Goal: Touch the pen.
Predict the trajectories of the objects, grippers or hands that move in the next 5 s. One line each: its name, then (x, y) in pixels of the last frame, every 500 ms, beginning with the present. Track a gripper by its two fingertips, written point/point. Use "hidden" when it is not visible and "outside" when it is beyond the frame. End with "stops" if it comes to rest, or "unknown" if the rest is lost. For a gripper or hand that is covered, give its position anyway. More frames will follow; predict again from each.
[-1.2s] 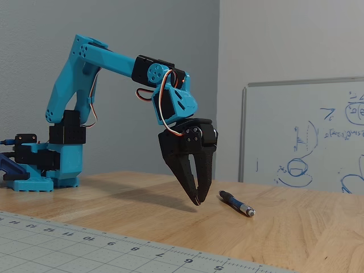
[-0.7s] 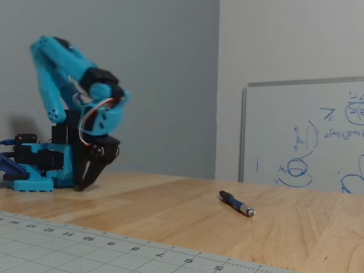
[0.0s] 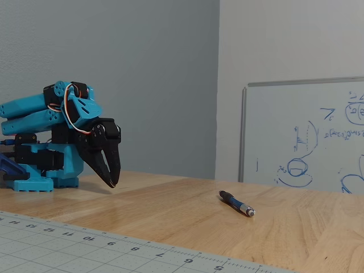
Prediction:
blue and black pen: (236, 204) (236, 204) (236, 204) (236, 204) (236, 204) (231, 204) (222, 204) (214, 204) stops
gripper: (116, 187)/(116, 187) (159, 134)/(159, 134) (192, 121)/(192, 121) (230, 170)/(230, 170) (244, 188)/(244, 187) (241, 202)/(241, 202) (249, 184)/(249, 184) (224, 171)/(224, 171) (218, 183)/(218, 183) (214, 192)/(214, 192) (214, 195)/(214, 195)

